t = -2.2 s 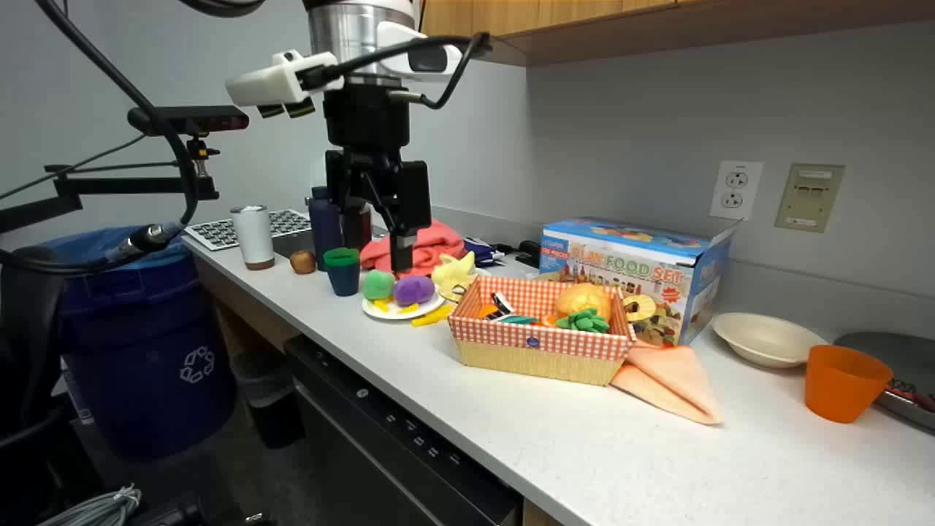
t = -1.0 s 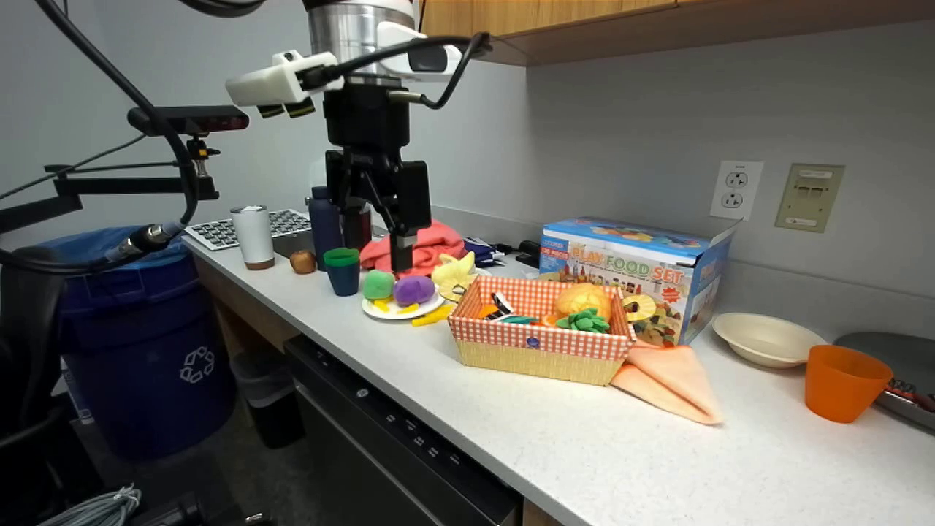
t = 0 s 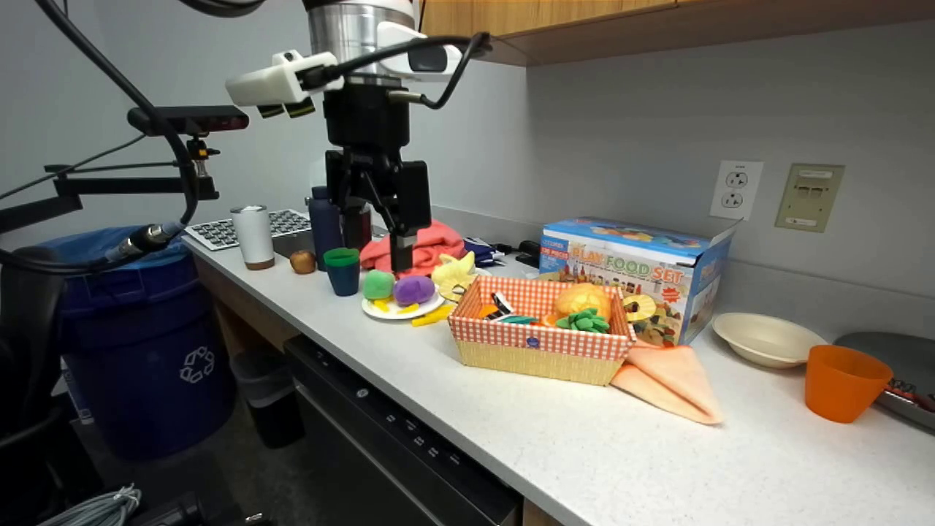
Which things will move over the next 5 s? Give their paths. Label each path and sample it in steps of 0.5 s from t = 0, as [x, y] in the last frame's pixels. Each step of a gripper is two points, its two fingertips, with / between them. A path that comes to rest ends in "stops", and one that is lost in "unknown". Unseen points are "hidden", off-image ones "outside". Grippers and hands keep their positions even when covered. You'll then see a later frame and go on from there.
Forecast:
black robot gripper: [355, 248]/[402, 270] [355, 248]/[402, 270] [359, 246]/[405, 268] [381, 229]/[427, 249] [430, 191]/[475, 207] [482, 153]/[530, 158] [506, 123]/[551, 120] [513, 93]/[556, 80] [528, 66]/[574, 47] [542, 41]/[590, 16] outside

